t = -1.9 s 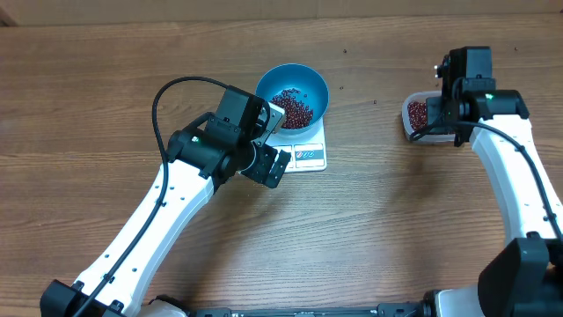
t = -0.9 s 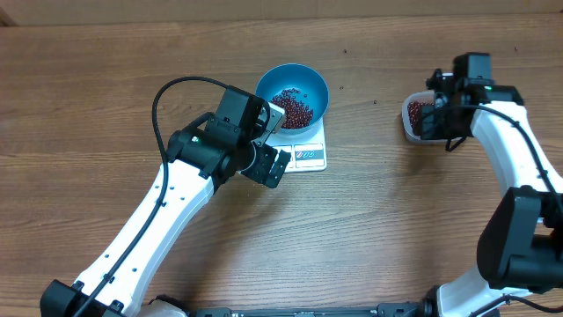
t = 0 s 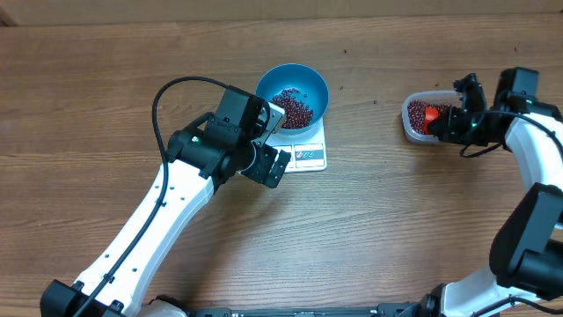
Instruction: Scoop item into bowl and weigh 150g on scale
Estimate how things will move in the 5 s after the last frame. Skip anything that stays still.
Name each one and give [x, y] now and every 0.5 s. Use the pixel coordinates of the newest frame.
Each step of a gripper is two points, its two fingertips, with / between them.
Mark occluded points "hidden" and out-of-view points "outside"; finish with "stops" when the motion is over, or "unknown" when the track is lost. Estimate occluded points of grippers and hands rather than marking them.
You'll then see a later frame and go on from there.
red measuring scoop: [434, 120] [436, 122] [434, 122] [439, 121] [446, 117] [449, 100] [412, 87] [341, 75] [309, 75] [310, 65] [304, 75]
robot's right gripper: [429, 128]/[429, 128] [441, 132]/[441, 132] [435, 133]/[435, 133] [449, 132]/[449, 132] [460, 131]/[460, 131] [468, 119]/[468, 119] [431, 106]/[431, 106] [370, 87]/[370, 87] [335, 89]/[335, 89] [335, 86]/[335, 86] [328, 90]/[328, 90]

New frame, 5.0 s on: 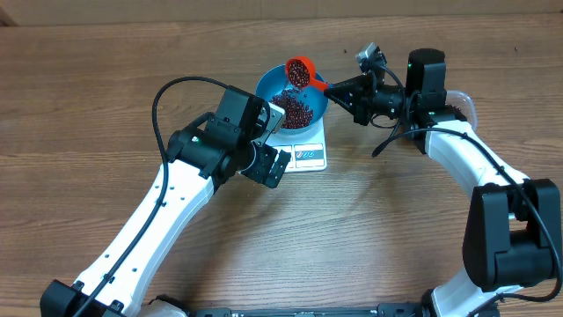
red measuring scoop: [304, 75] [309, 83] [308, 81] [307, 75] [306, 76] [307, 74] [331, 66] [402, 76] [455, 102] [445, 110] [435, 119]
robot's right gripper: [328, 90]/[328, 90] [331, 97]/[331, 97] [331, 97]/[331, 97] [331, 90]/[331, 90] [331, 91]/[331, 91] [331, 92]/[331, 92] [341, 84]/[341, 84] [421, 97]/[421, 97] [462, 125]/[462, 125] [438, 133]/[438, 133] [433, 131]/[433, 131]

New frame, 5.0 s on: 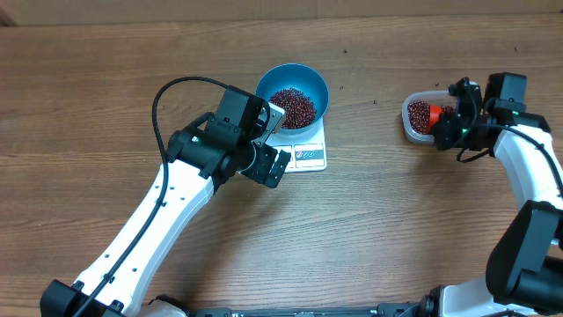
red measuring scoop: [435, 119] [435, 122] [436, 122] [445, 117] [443, 108] [441, 99] [412, 86] [354, 74] [319, 76] [310, 80] [302, 84]
robot's right gripper: [433, 131]/[433, 131] [435, 135]/[435, 135] [442, 136]/[442, 136] [457, 132]/[457, 132] [456, 128]/[456, 128] [456, 121]/[456, 121] [431, 107]/[431, 107] [374, 87]/[374, 87] [334, 91]/[334, 91] [325, 93]/[325, 93] [326, 100]/[326, 100]

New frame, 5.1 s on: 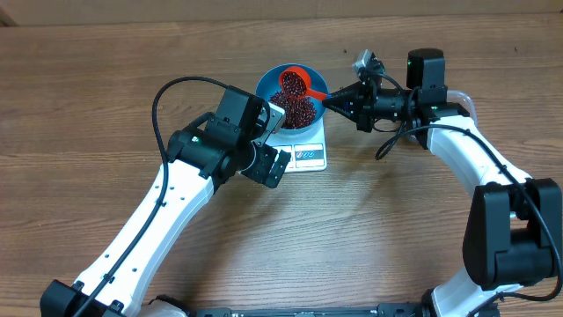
red measuring scoop: [300, 85] [301, 83] [301, 83] [300, 83] [299, 84] [299, 85] [299, 85] [300, 83] [300, 80] [337, 80] [427, 82]
robot's right gripper: [326, 100]/[326, 100] [327, 99]/[327, 99] [327, 99]/[327, 99] [327, 99]/[327, 99] [327, 99]/[327, 99] [327, 99]/[327, 99] [327, 99]/[327, 99] [328, 96]/[328, 96] [328, 94]/[328, 94] [336, 88]/[336, 88] [437, 94]/[437, 94]

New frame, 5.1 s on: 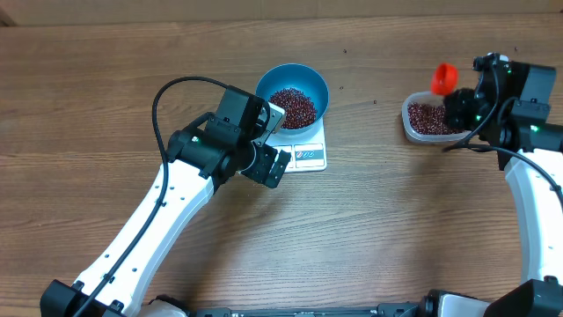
red measuring scoop: [445, 82] [456, 106] [438, 115] [429, 119] [433, 120] [444, 119] [451, 112] [429, 91] [369, 86] [311, 86] [306, 90]
robot's right gripper: [448, 102]/[448, 102] [454, 127]/[454, 127] [435, 131]/[435, 131] [430, 131]/[430, 131] [440, 131]/[440, 131] [461, 135]/[461, 135] [466, 128]/[466, 128] [453, 112]/[453, 112] [371, 91]/[371, 91] [326, 102]/[326, 102] [323, 107]/[323, 107]

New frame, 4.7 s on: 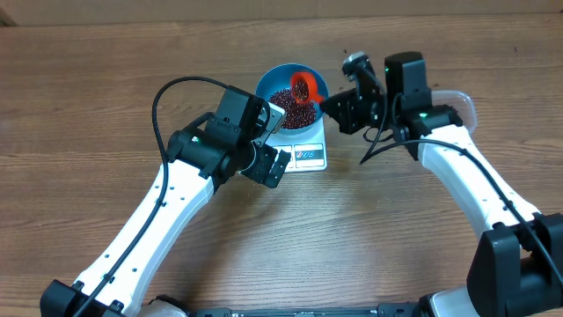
red measuring scoop: [307, 89] [306, 91] [304, 92] [304, 92] [305, 93] [307, 93] [308, 94] [309, 94] [306, 99] stops

